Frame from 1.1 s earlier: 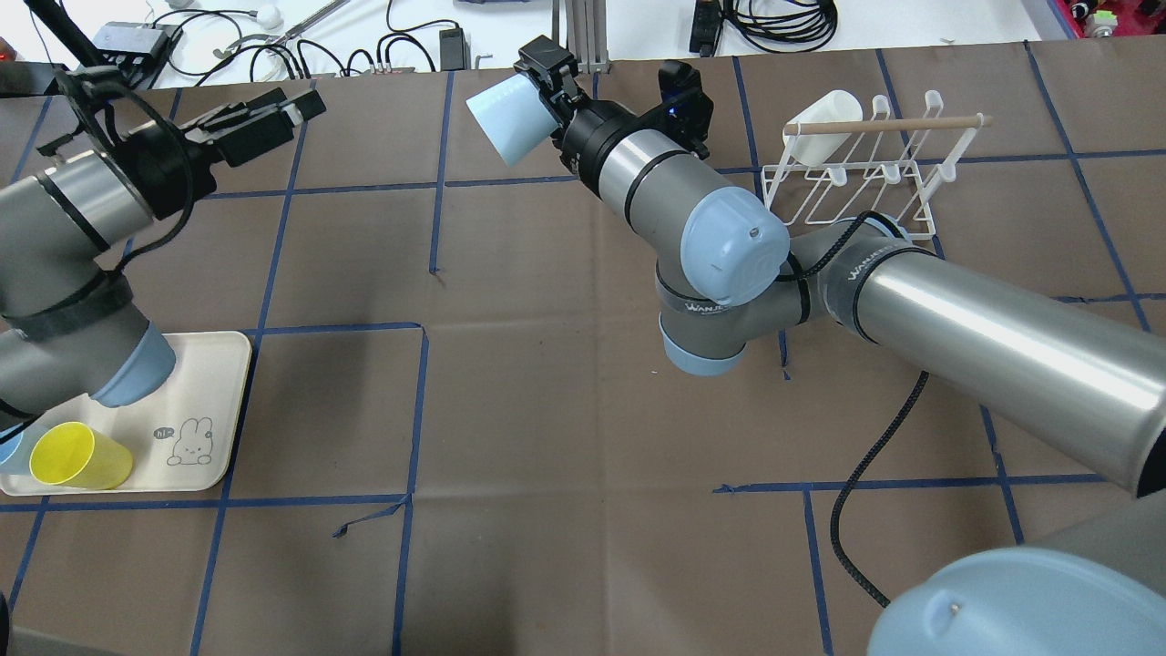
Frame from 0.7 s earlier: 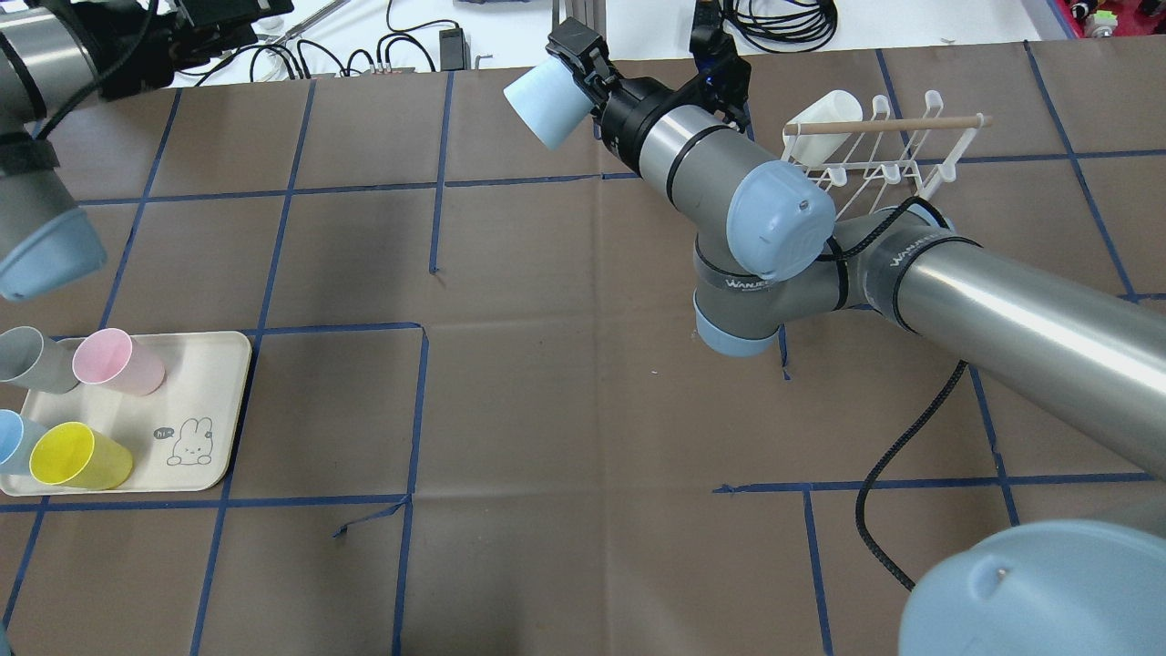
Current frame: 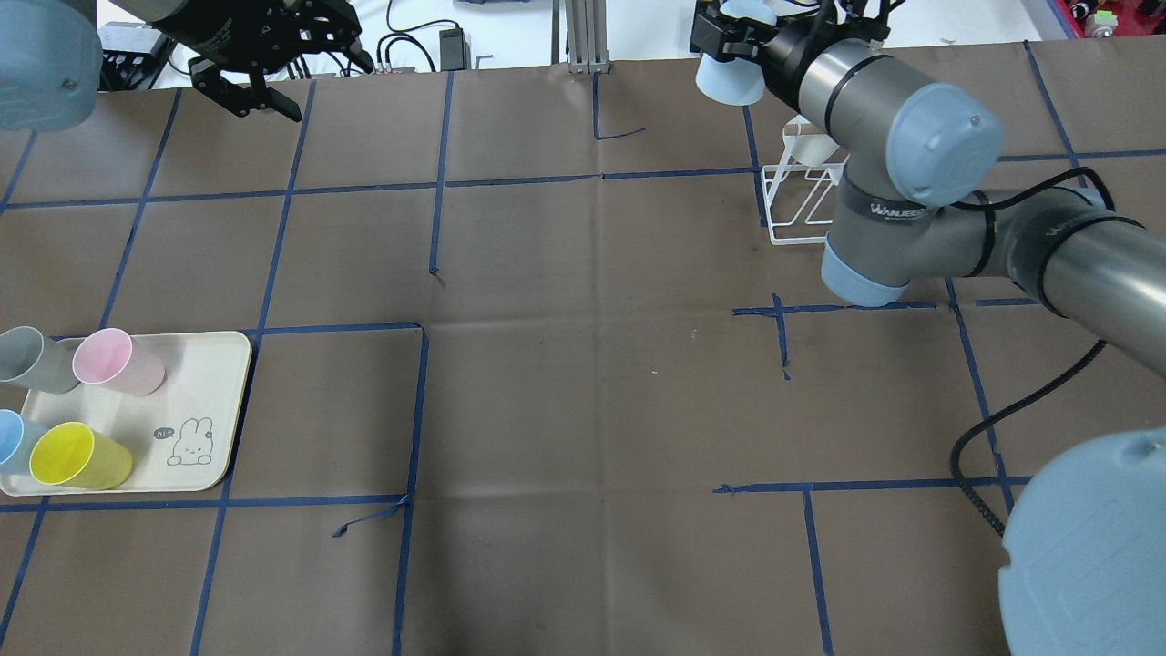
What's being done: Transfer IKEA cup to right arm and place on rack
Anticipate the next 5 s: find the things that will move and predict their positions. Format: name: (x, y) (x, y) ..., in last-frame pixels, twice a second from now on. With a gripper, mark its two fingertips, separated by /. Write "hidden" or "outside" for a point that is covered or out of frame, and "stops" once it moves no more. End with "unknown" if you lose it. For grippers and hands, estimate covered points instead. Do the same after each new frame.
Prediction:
light blue cup: (732, 69) (844, 56) (920, 54) (955, 48) (948, 49) (937, 61) (927, 79) (925, 96) (923, 114) (922, 124) (922, 124)
robot's left gripper: (302, 109)/(365, 64) (279, 196)/(366, 171) (251, 233)/(345, 223) (250, 224)/(344, 215) (260, 223)/(353, 213) stops
robot's right gripper: (707, 13)/(753, 17) (819, 6)/outside (914, 3)/outside outside outside (917, 21)/(969, 13) (902, 37)/(952, 28) (904, 47)/(952, 39) (904, 50)/(956, 45) (898, 48)/(967, 45) (907, 26)/(979, 24)

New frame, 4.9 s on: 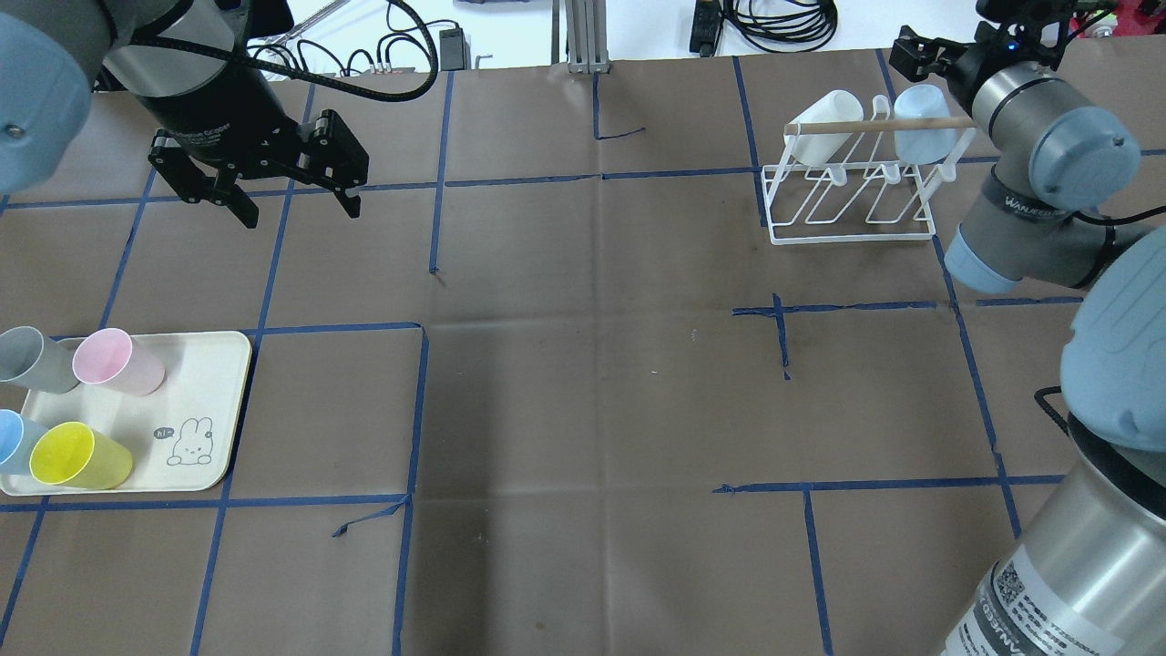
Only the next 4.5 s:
robot's right gripper: (905, 32)/(976, 29) (908, 17)/(981, 19) (888, 26)/(967, 31) (821, 129)/(901, 137) (785, 256)/(869, 263) (825, 262)/(924, 270) (790, 249)/(888, 252) stops

